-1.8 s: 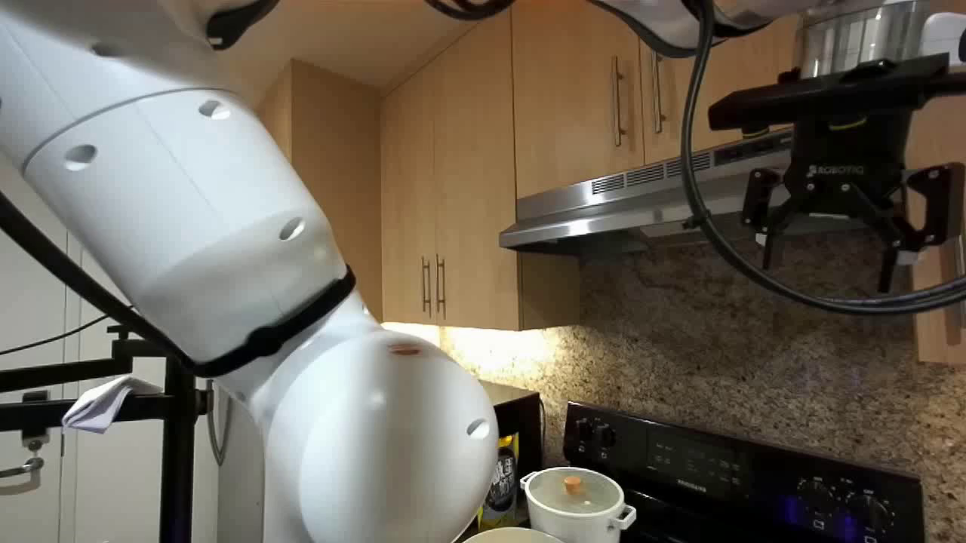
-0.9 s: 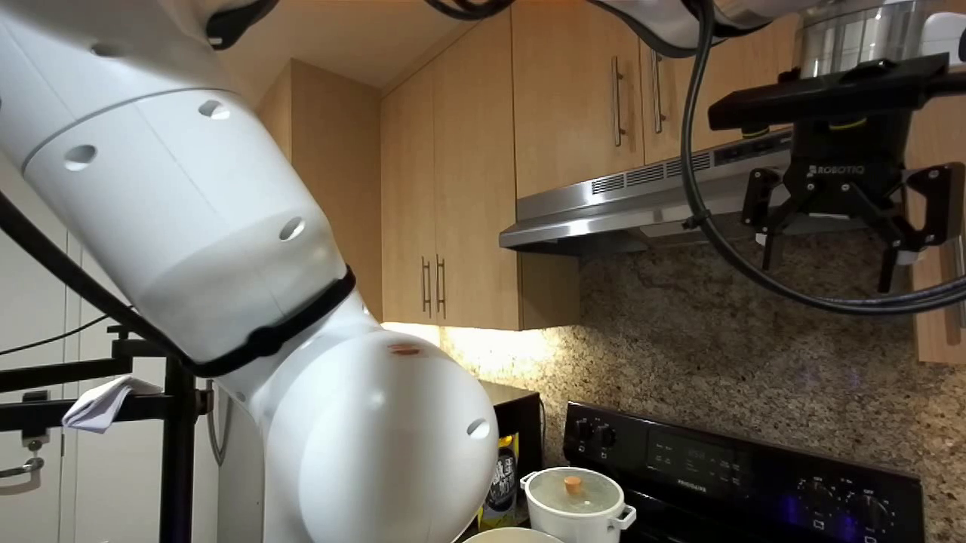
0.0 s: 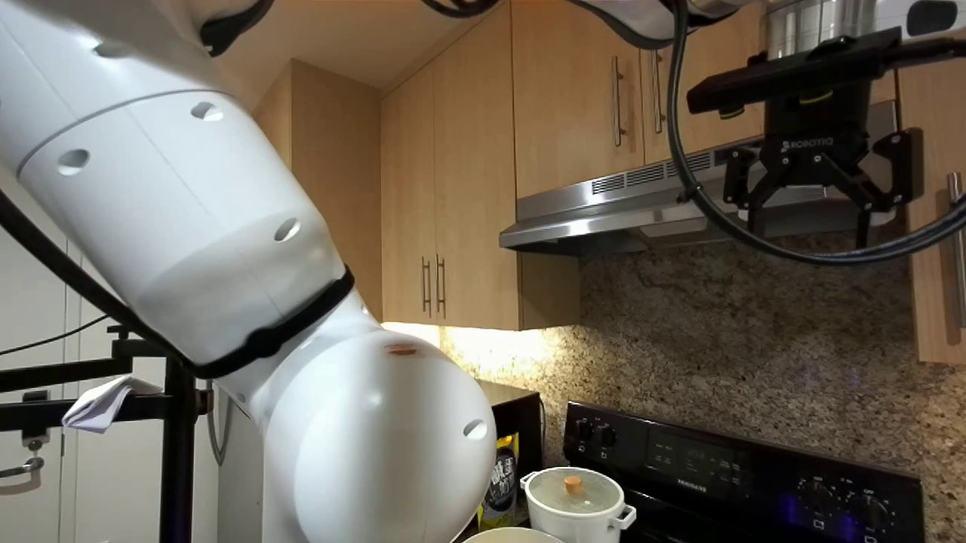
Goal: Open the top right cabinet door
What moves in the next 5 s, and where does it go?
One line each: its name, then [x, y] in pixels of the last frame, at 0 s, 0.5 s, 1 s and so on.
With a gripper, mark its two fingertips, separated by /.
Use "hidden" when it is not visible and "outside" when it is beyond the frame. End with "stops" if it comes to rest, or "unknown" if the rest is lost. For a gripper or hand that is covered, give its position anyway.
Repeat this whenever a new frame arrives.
gripper: [861, 251]/[761, 243] [867, 199]/[764, 203] [830, 128]/[735, 147] [794, 87]/[712, 109] [768, 73]/[700, 91] [762, 82]/[697, 99] [764, 75]/[700, 95] [747, 48]/[690, 71] [734, 41]/[683, 67] [699, 56]/[655, 85] [685, 60]/[646, 93]

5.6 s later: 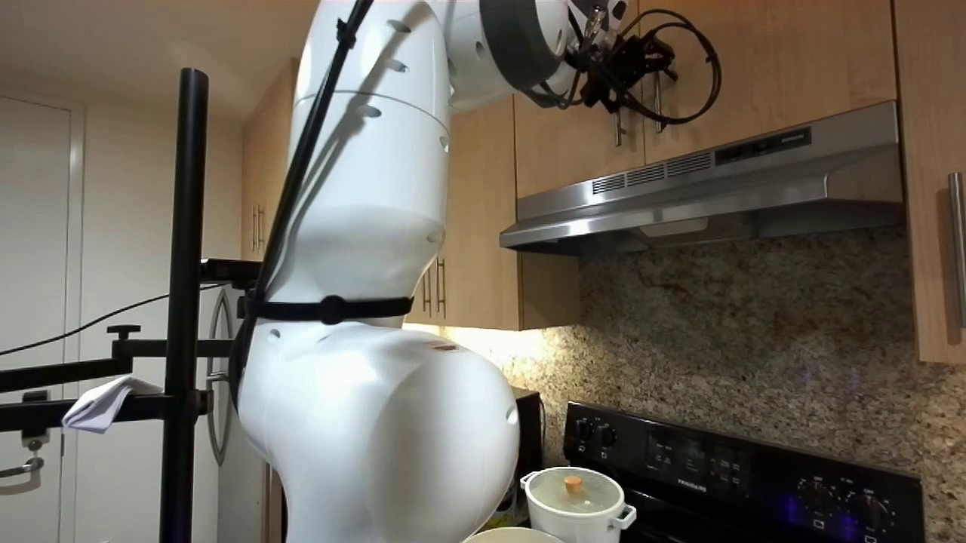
wooden cabinet door with metal handle: [762, 63] [762, 63] [762, 63] [762, 63] [762, 63] [762, 63] [761, 62] [760, 61] [757, 58] [774, 53] [812, 46]
gripper: [674, 78]/[640, 108] [672, 70]/[642, 102] [687, 51]/[658, 84] [701, 61]/[672, 92] [705, 58]/[676, 90] [705, 59]/[675, 88] [701, 52]/[670, 83] [701, 44]/[663, 78] [703, 32]/[656, 66] outside/[663, 25] outside

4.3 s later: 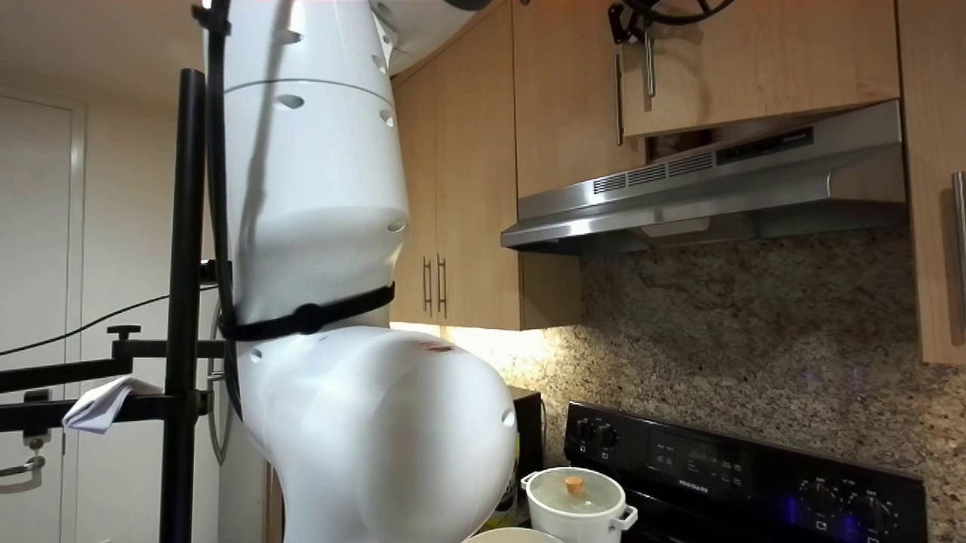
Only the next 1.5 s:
wooden cabinet door with metal handle: [756, 56] [794, 49] [832, 42] [868, 36]
gripper: [708, 13]/[657, 50] outside outside outside

